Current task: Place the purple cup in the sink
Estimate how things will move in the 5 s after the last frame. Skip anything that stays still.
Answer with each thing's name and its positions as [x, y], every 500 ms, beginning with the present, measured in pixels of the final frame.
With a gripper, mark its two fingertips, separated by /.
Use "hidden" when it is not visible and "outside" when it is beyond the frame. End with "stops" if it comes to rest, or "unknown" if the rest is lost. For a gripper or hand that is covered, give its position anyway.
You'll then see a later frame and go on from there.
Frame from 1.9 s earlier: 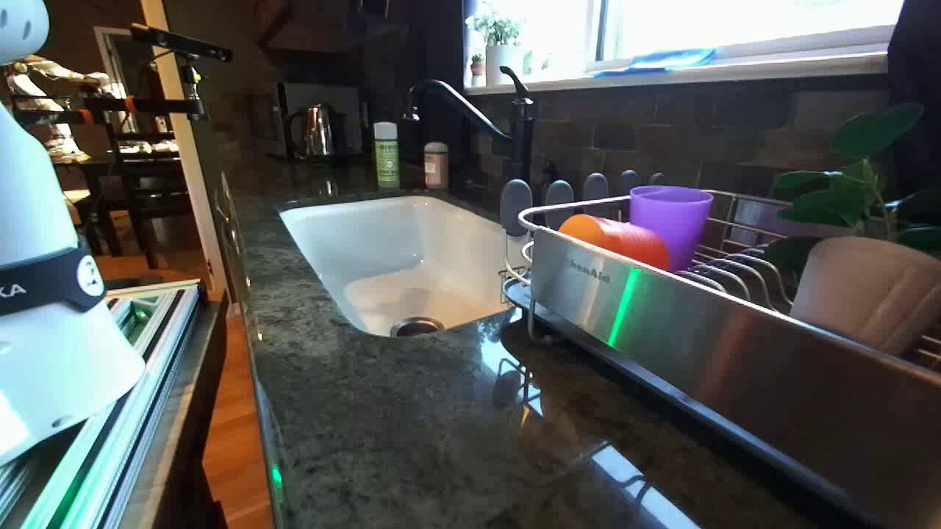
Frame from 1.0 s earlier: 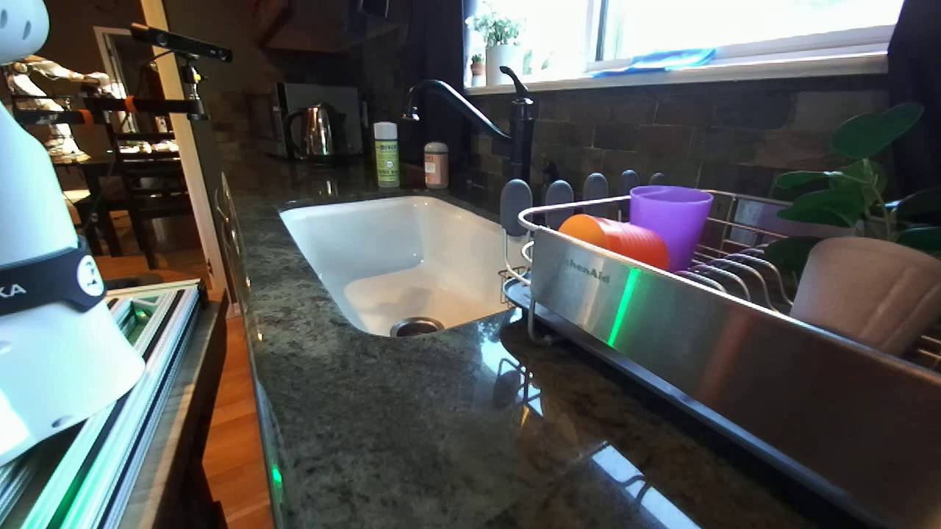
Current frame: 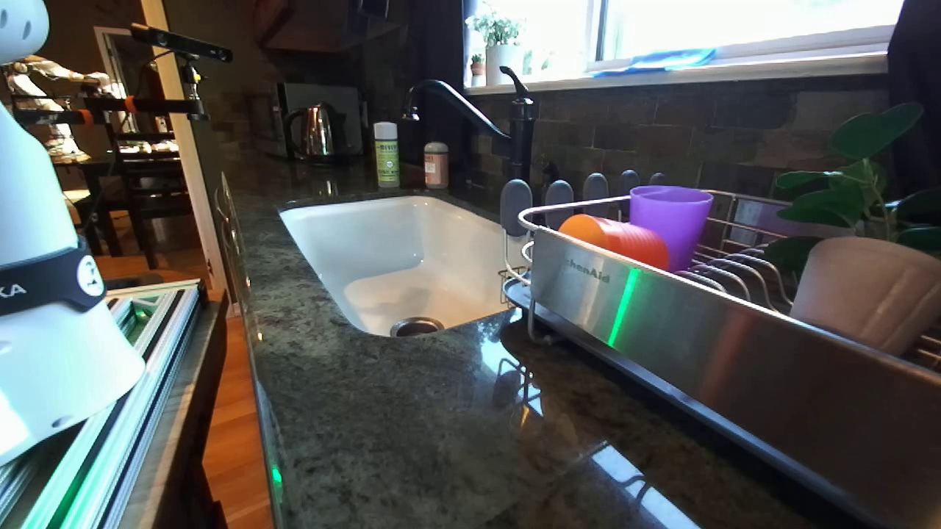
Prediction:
gripper: [375, 17]/[358, 39] [375, 17]/[358, 39] [387, 4]/[360, 30] outside/[408, 3] outside outside/[546, 13] [747, 77]/[620, 94] [719, 126]/[613, 132] [704, 153]/[607, 158] [687, 193]/[615, 194] [650, 207]/[618, 207]

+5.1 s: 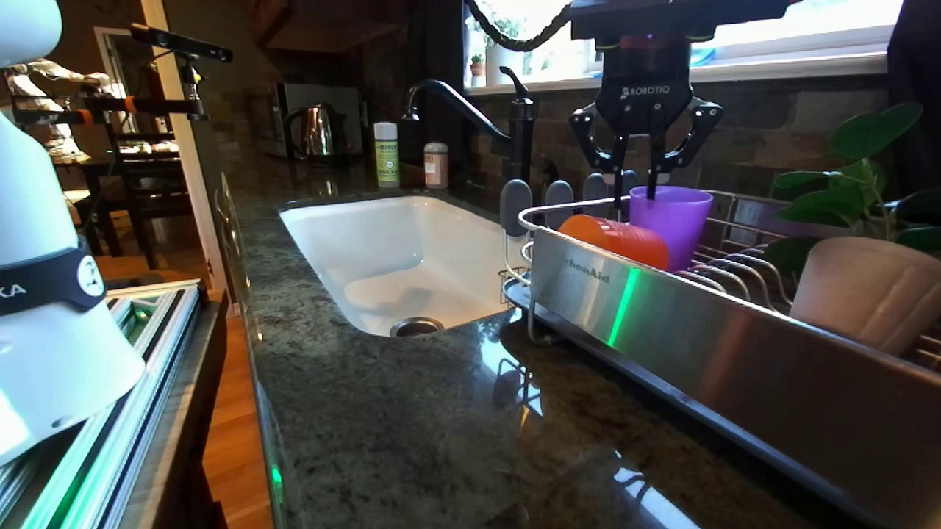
purple cup: [669, 229] [676, 192] [638, 168] [530, 166] [506, 167] [474, 193] [463, 226] [458, 249] [454, 271] [449, 310] [444, 335]
gripper: [649, 208]/[619, 208] [641, 206]/[637, 206] [623, 124]/[620, 125] [508, 148]/[505, 149] [488, 157]/[486, 158] [465, 176]/[463, 176] [442, 219]/[440, 219] [436, 243]/[433, 243] [438, 256]/[435, 256] [432, 299]/[430, 299] [428, 323]/[426, 323]

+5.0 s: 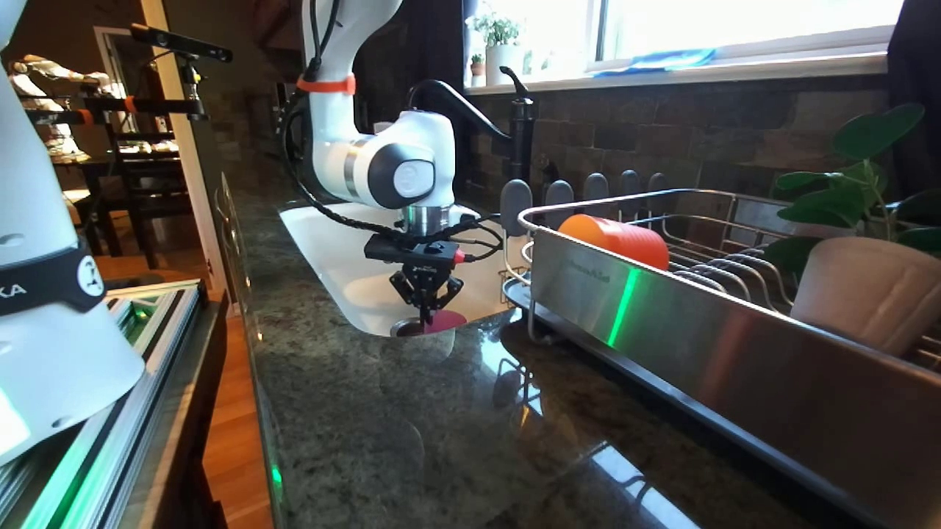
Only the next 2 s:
gripper: [428, 323]/[426, 323] [436, 325]/[425, 323] [440, 294]/[404, 292] [443, 240]/[395, 246] [449, 232]/[401, 239]

